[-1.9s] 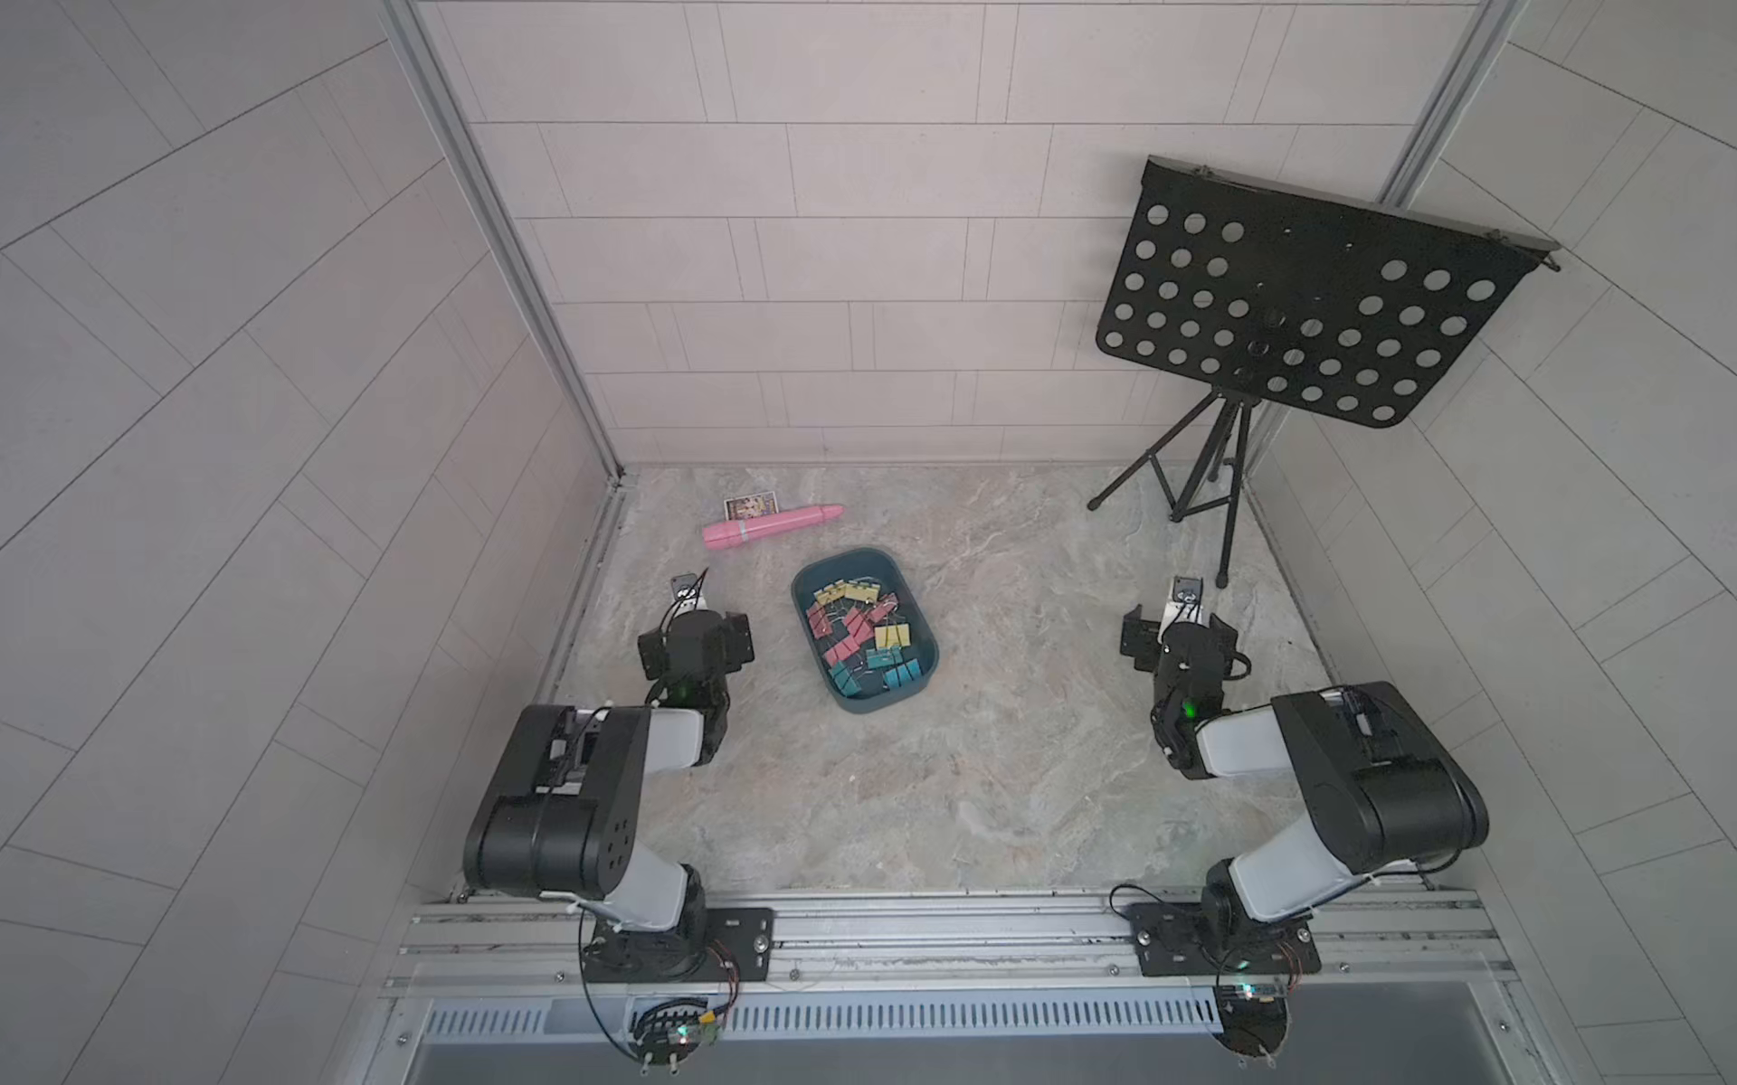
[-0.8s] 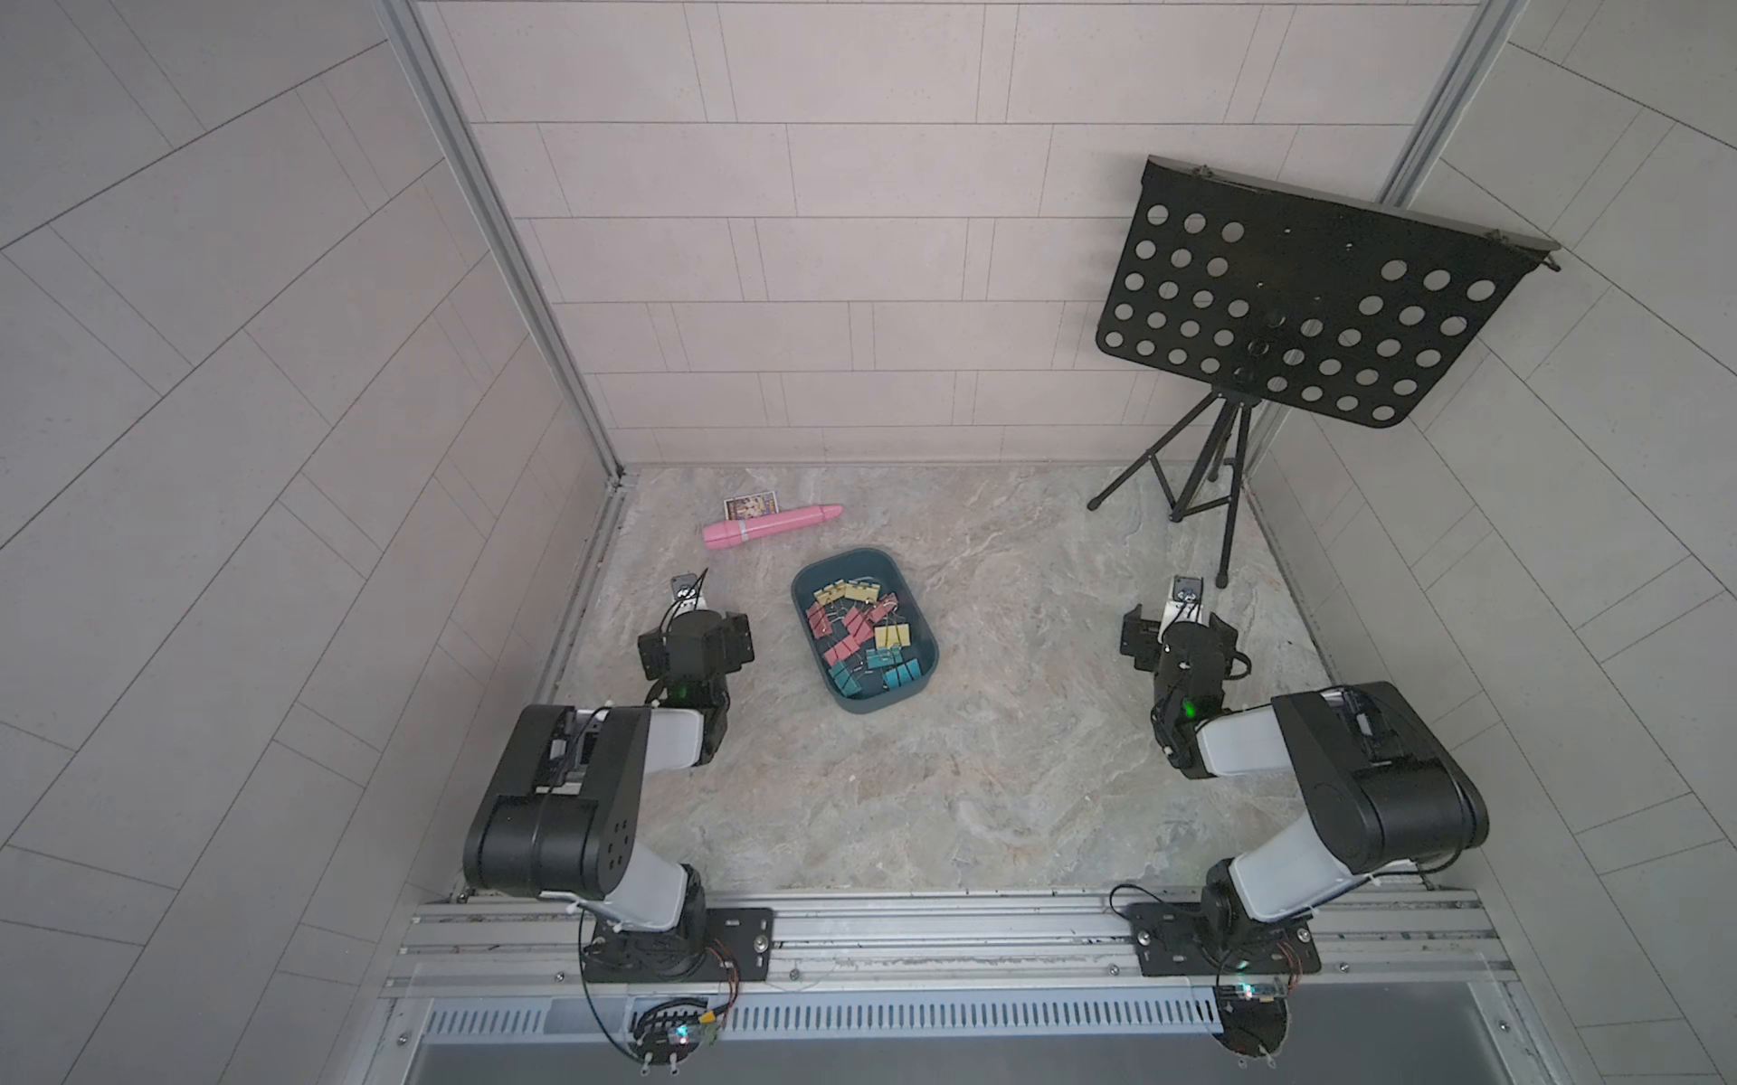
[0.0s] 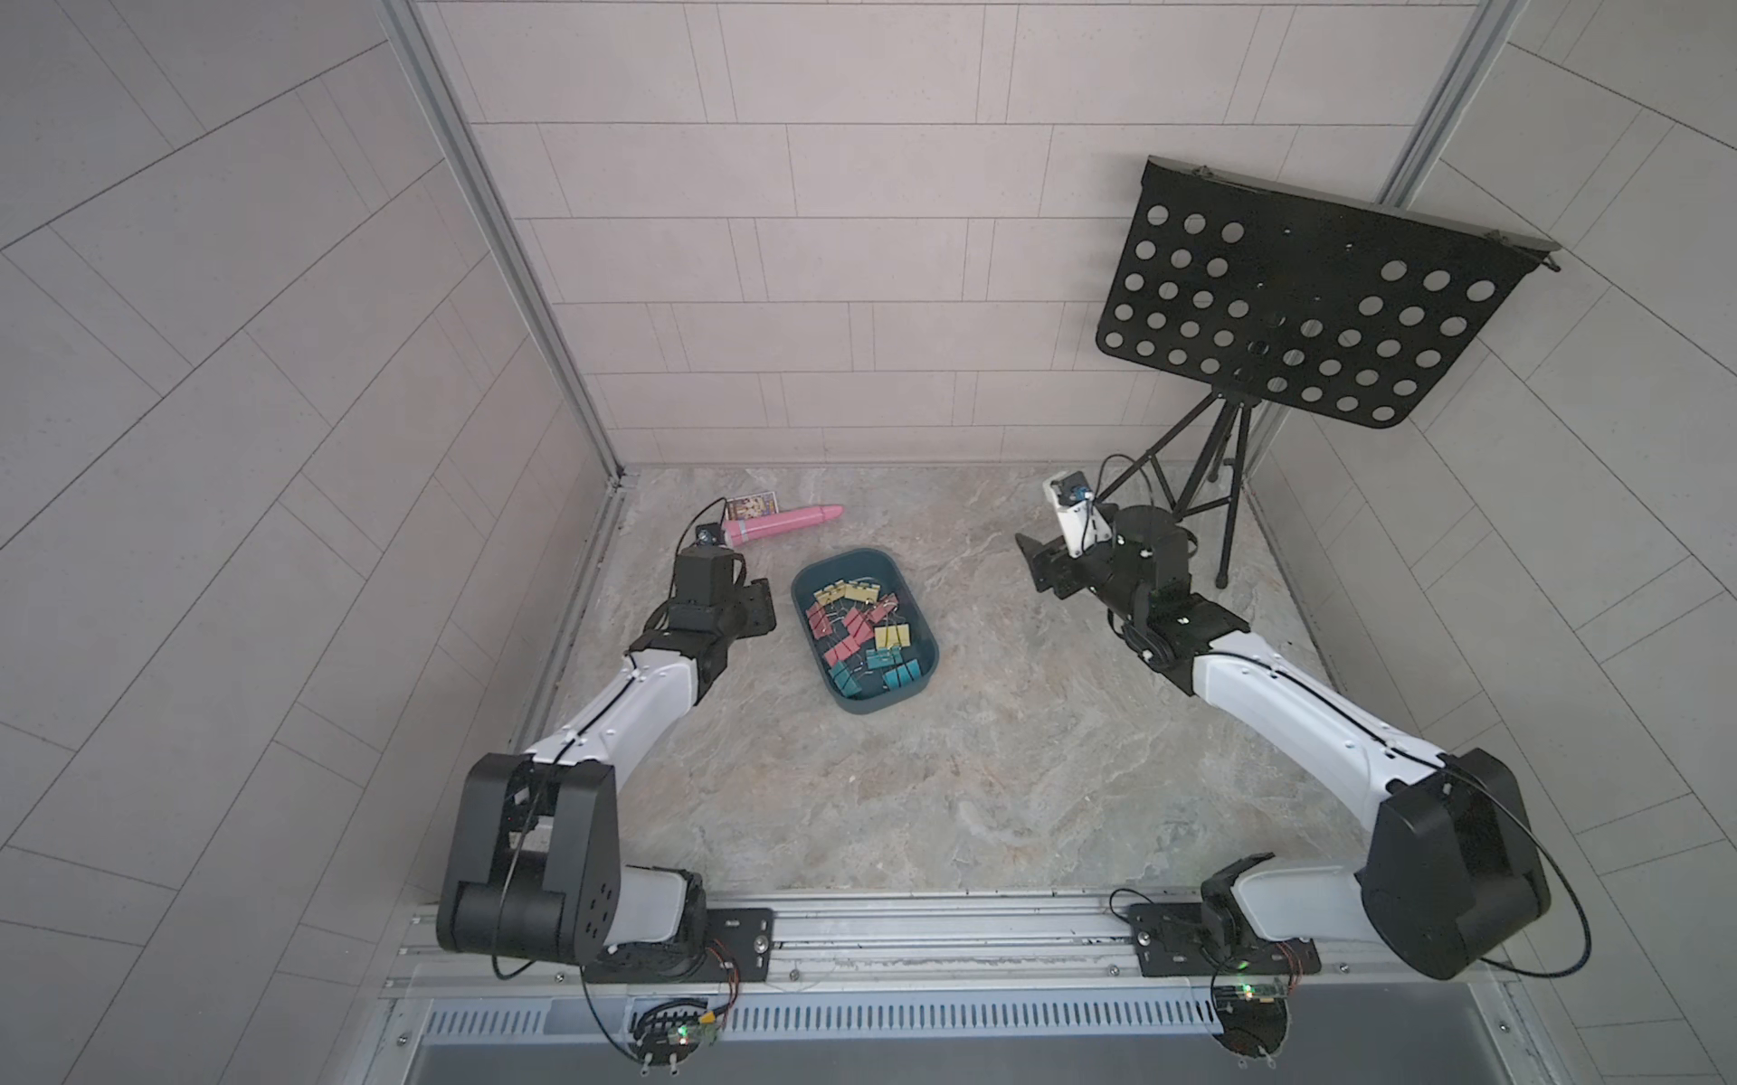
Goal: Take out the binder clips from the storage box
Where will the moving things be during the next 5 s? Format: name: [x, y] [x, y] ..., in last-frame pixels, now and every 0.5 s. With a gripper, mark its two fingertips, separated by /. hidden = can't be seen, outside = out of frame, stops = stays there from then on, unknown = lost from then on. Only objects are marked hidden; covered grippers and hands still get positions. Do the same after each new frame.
pink binder clip: [855, 624] [855, 624] [855, 624] [855, 624] [855, 624] [856, 629] [857, 627] [854, 616] [851, 605] [858, 591] [922, 551]
left gripper: [744, 599]/[771, 624] [782, 602]/[796, 629] [793, 613]/[804, 638] [801, 620]/[810, 640] [809, 625]/[815, 638] stops
right gripper: [1034, 586]/[1020, 540] [932, 599]/[916, 575] [883, 606]/[871, 590] [869, 612]/[858, 600] [866, 615]/[858, 606] [868, 618]/[860, 610] [865, 613]/[860, 608] [863, 600]/[858, 594] [865, 589]/[860, 583] [874, 575]/[868, 570] [936, 536]/[933, 531]

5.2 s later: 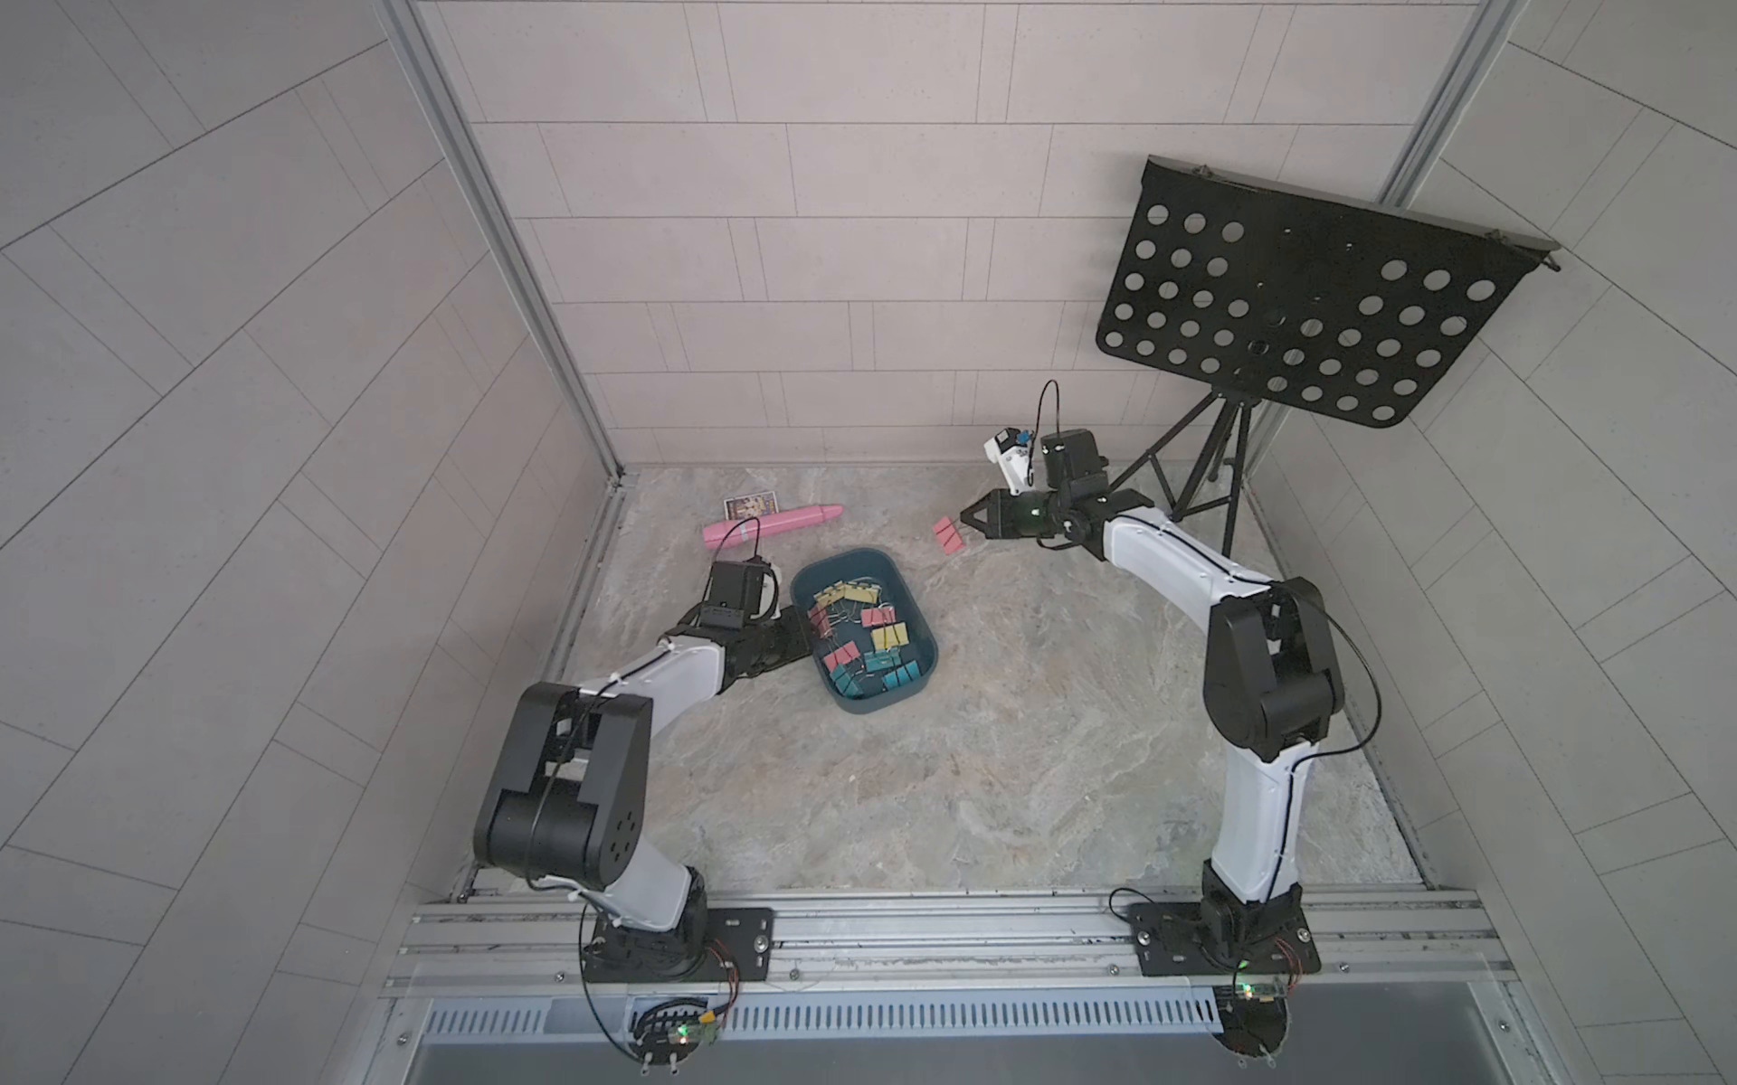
pink binder clip: [947, 534] [948, 555] [951, 567] stops
right gripper: [961, 521]/[958, 515] [959, 539]/[957, 533] [961, 551]/[958, 546] [960, 560]/[957, 553] [962, 558]/[955, 546] [925, 578]/[917, 564] [881, 609]/[873, 595] [884, 611]/[875, 598] [883, 615]/[871, 601] stops

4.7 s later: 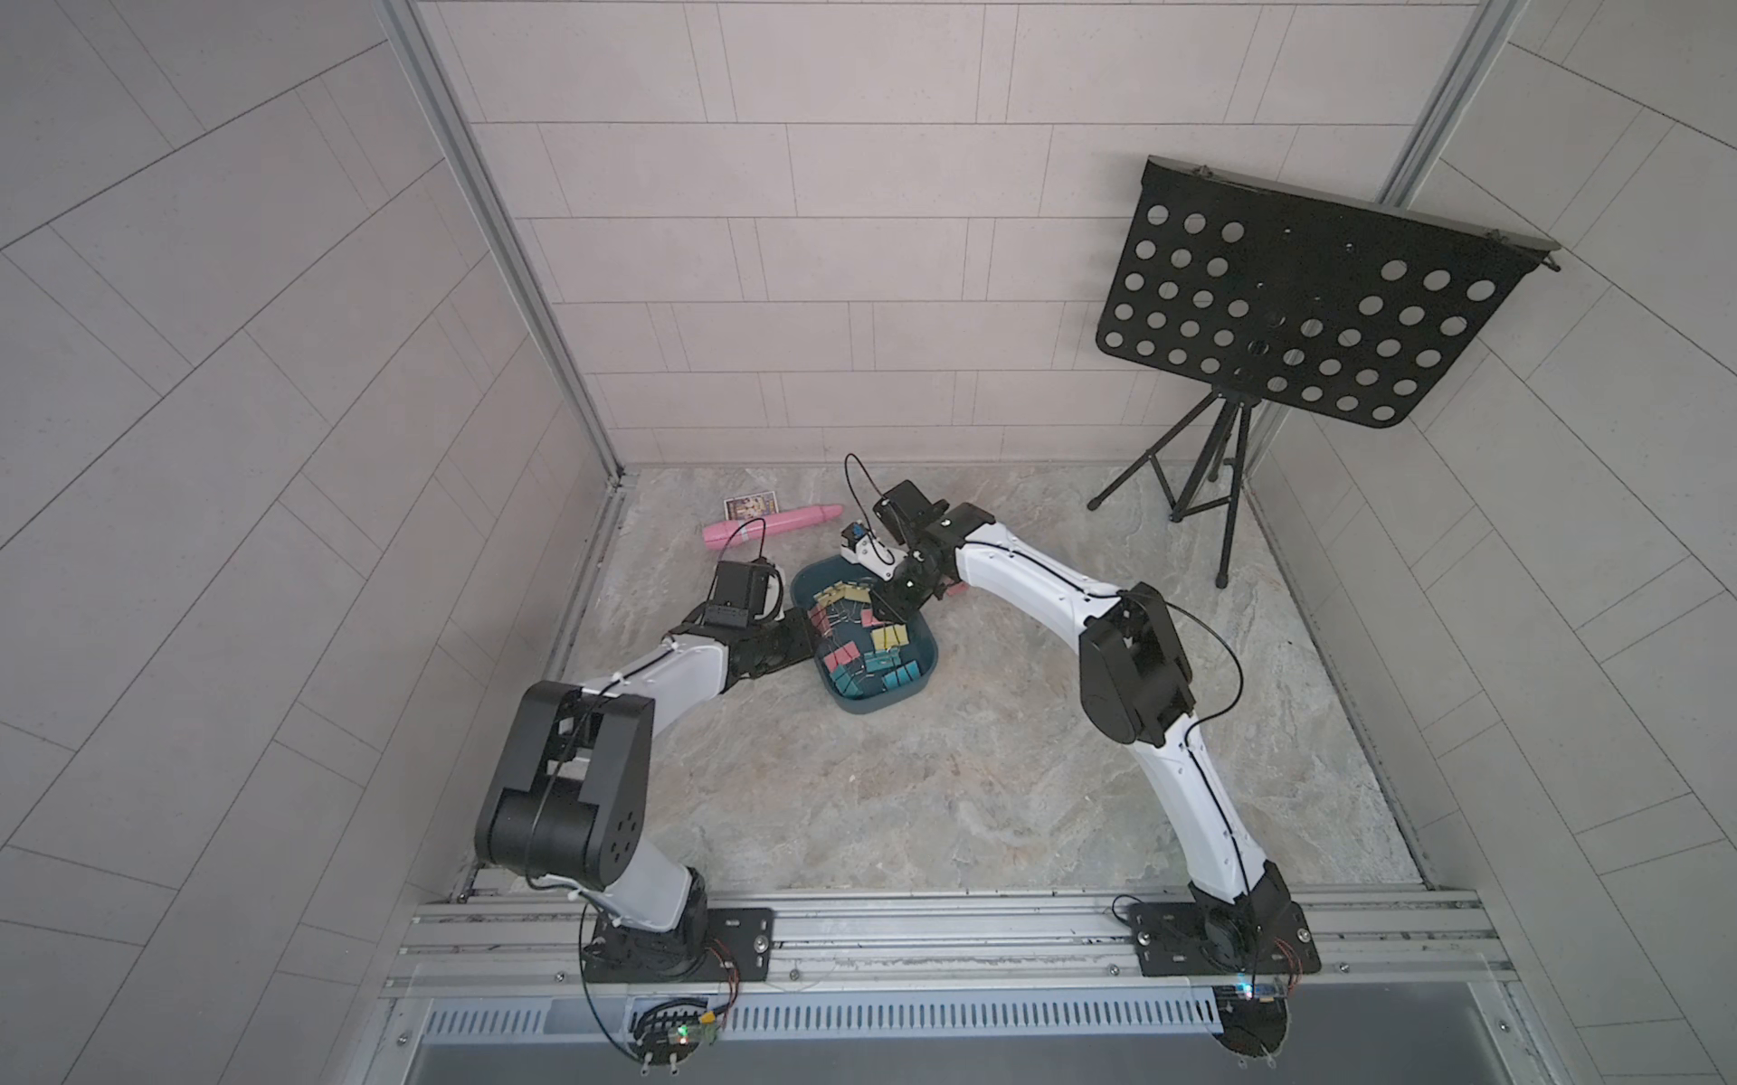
yellow binder clip: [890, 635] [883, 640] [877, 643] [881, 641] [882, 628] [906, 591] [933, 575] [953, 576] [956, 590] [960, 601] [964, 605]
right gripper: [887, 624]/[871, 610] [890, 626]/[876, 615] [881, 627]/[872, 618] [884, 627]/[876, 621] [885, 615]/[879, 609] [910, 574]/[905, 568] [941, 555]/[937, 549] [965, 554]/[962, 549] [970, 568]/[967, 562] [973, 579]/[970, 574] [977, 584]/[974, 578]

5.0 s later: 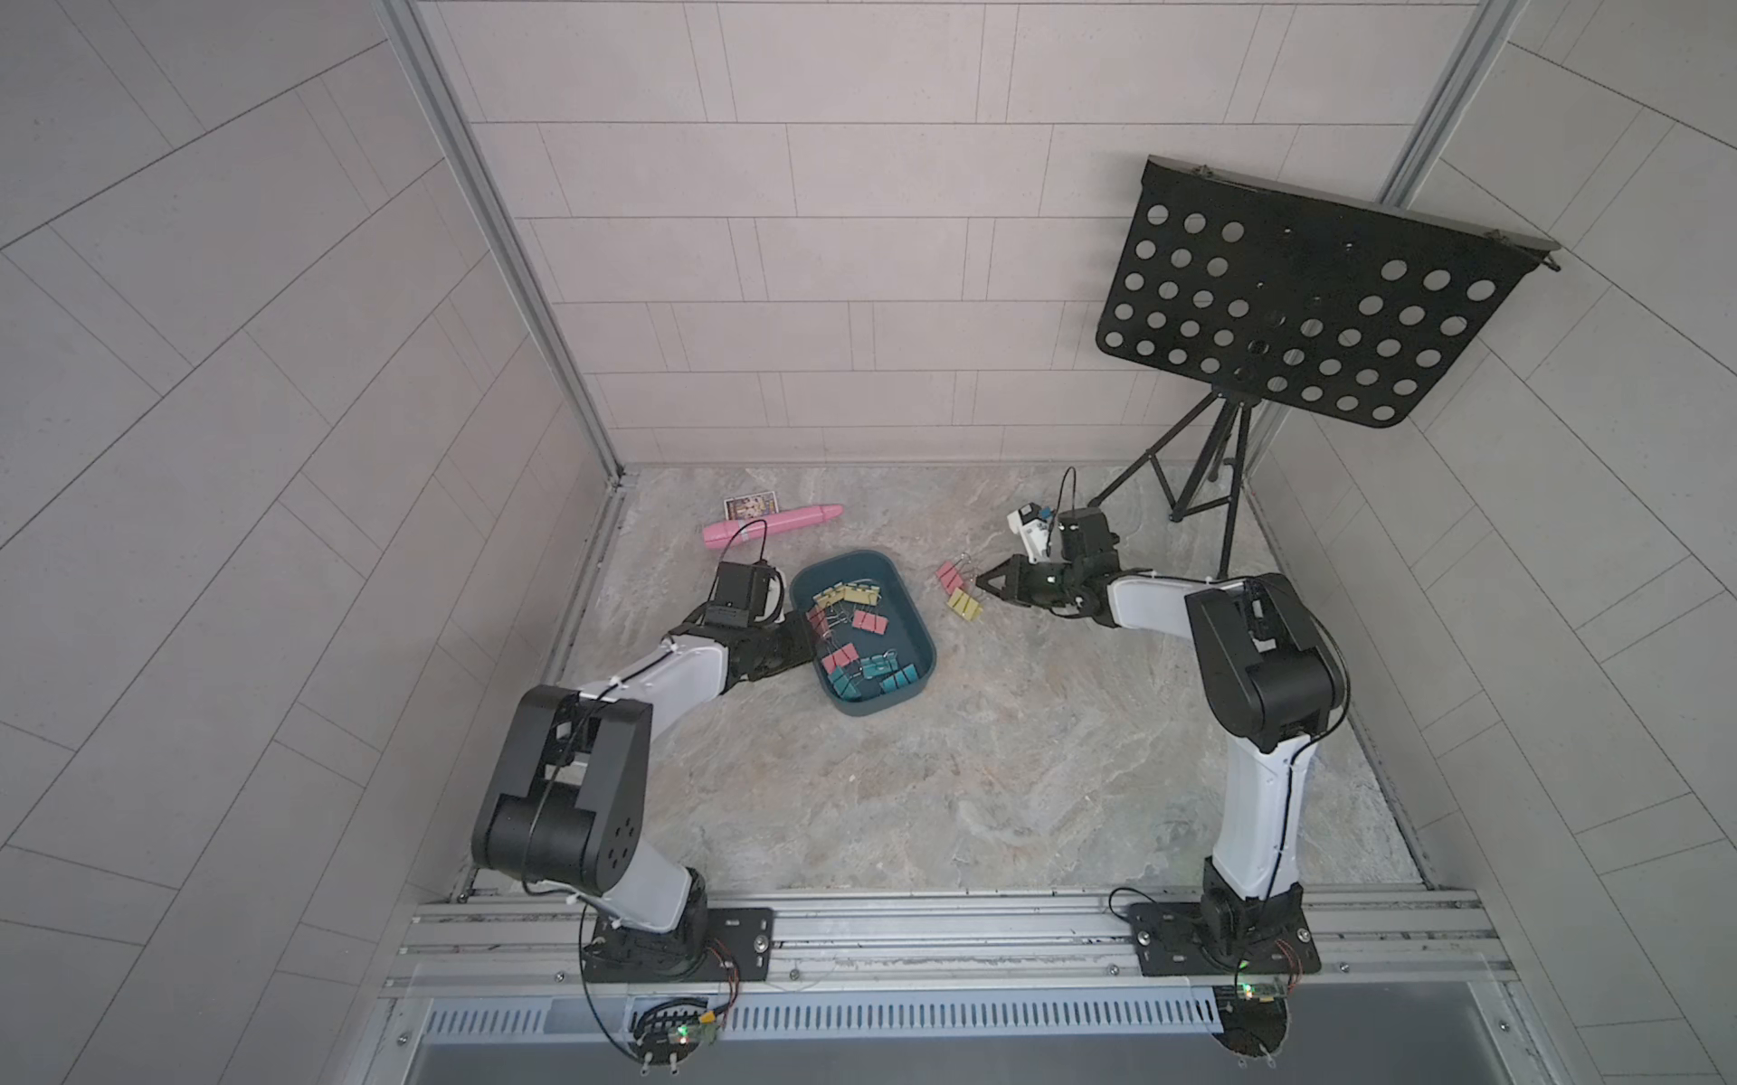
right gripper: [977, 583]/[974, 578] [980, 589]/[974, 578] [980, 594]/[974, 583] [978, 581]/[973, 570] [946, 579]/[939, 567] [892, 595]/[883, 583] [880, 605]/[872, 595] stops

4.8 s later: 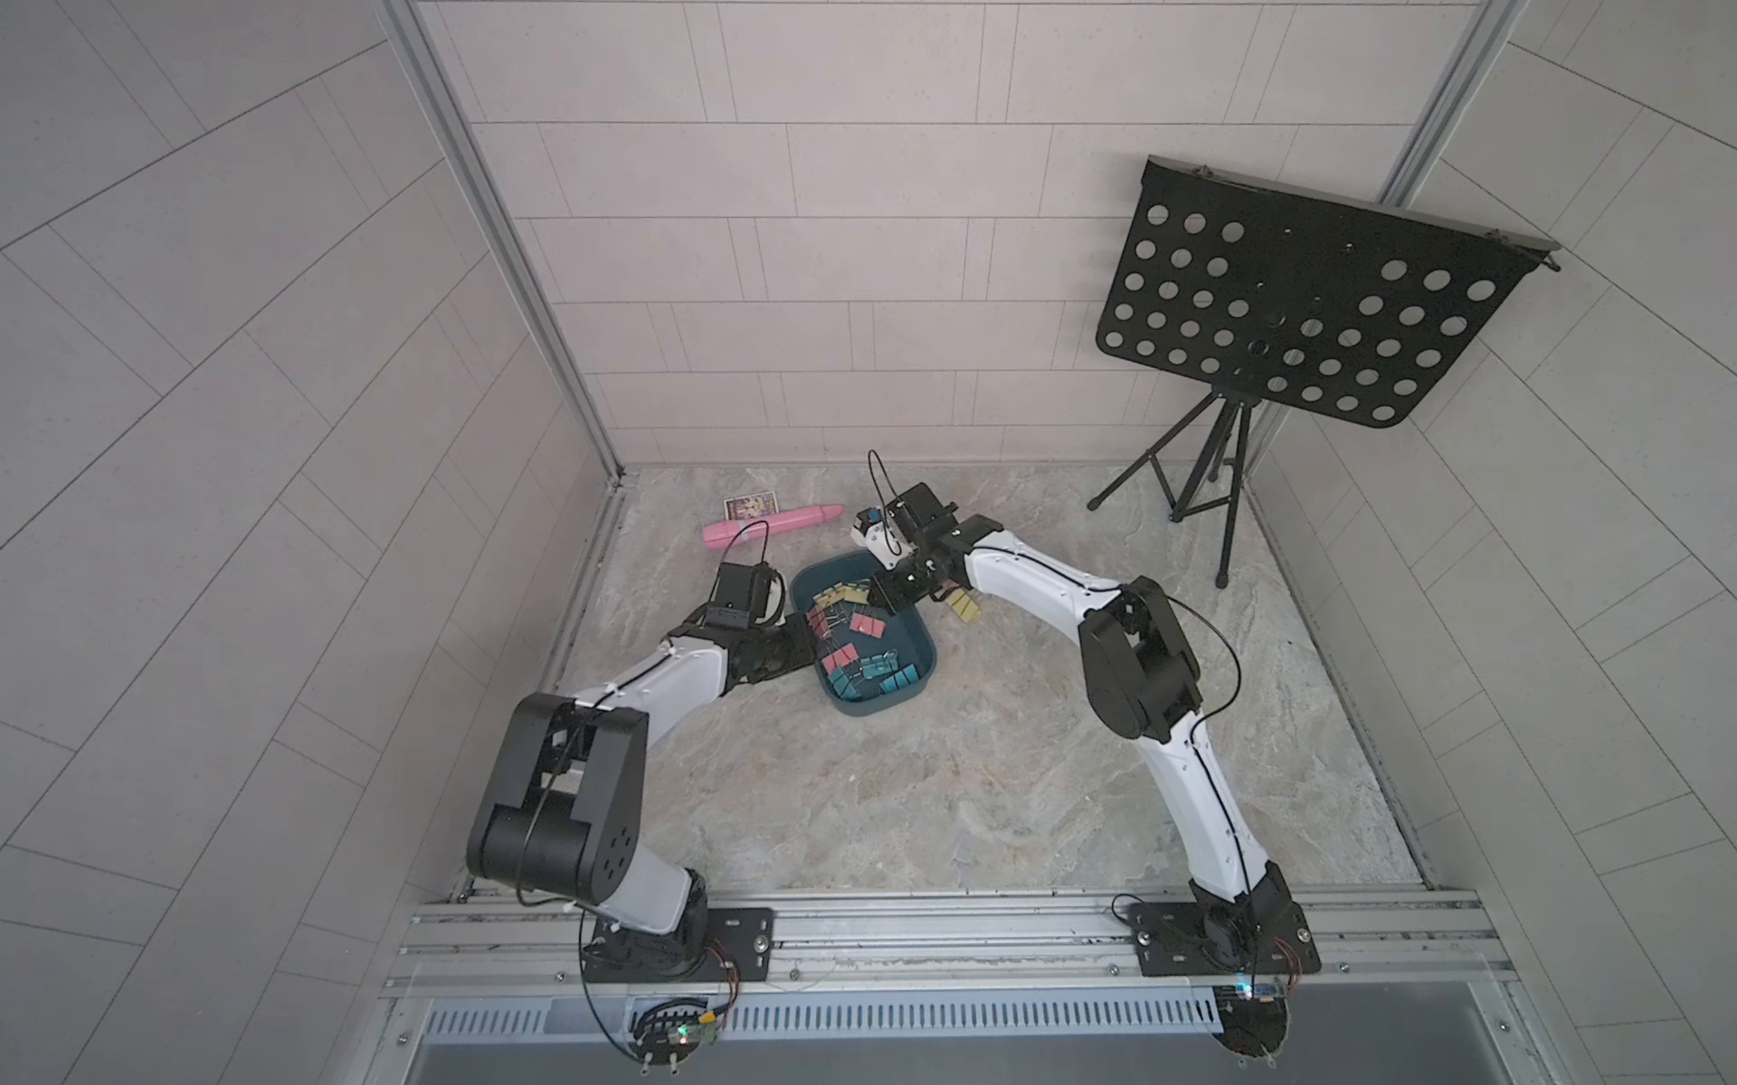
pink binder clip: [866, 624] [870, 625] [876, 621] [900, 582] [970, 542] [990, 543] [988, 550] [991, 562] stops
right gripper: [871, 610]/[866, 602] [876, 612]/[870, 605] [882, 608]/[877, 602] [909, 567]/[907, 561] [983, 529]/[980, 524] [1004, 530]/[1001, 524] [1002, 536]/[999, 531] [1004, 546]/[1002, 540] [1005, 548]/[1002, 542] [1007, 553]/[1000, 544] [997, 545]/[989, 534]

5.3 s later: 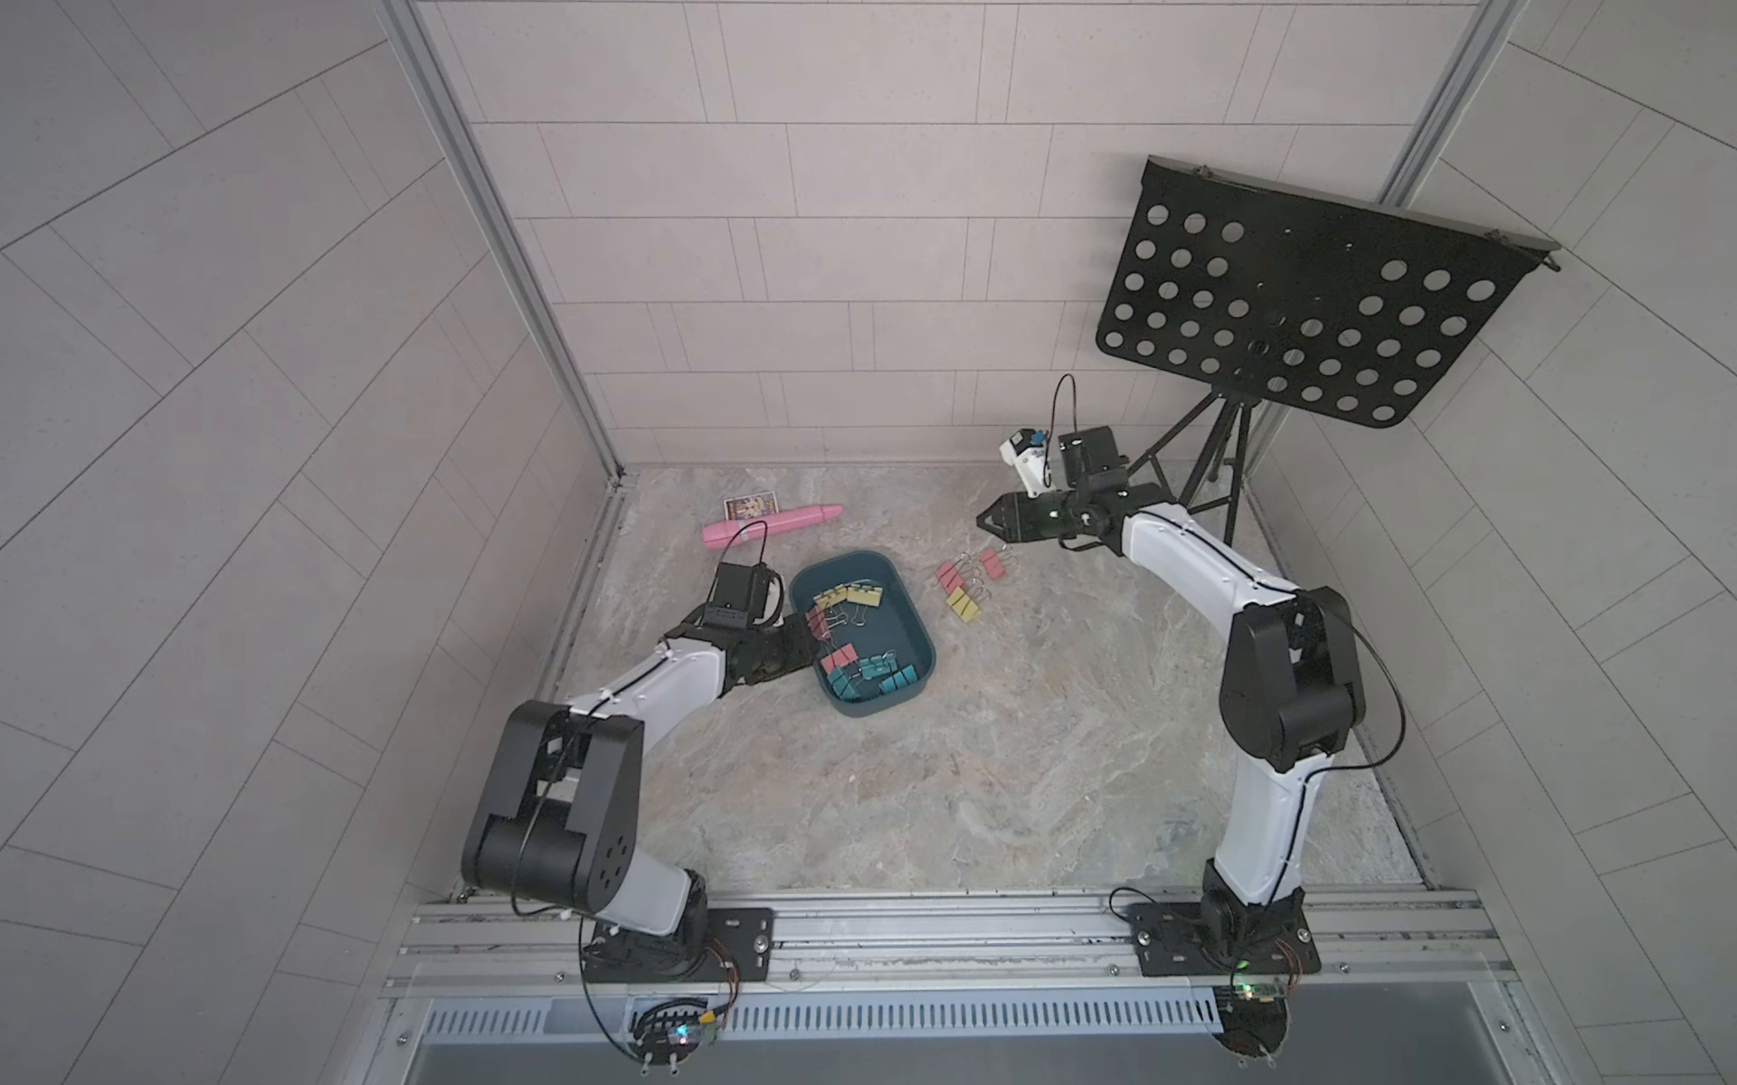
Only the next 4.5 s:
teal binder clip: [898, 678] [898, 678] [898, 678] [898, 678] [894, 680] [884, 678] [879, 667] [883, 650] [885, 633] [952, 577]
right gripper: [982, 529]/[974, 518] [930, 601]/[920, 590] [905, 645]/[894, 634] [899, 660]/[888, 650] [894, 663]/[885, 652] [888, 660]/[881, 652] [888, 648]/[883, 643] [894, 631]/[889, 625] [902, 611]/[897, 606] [969, 560]/[966, 554]

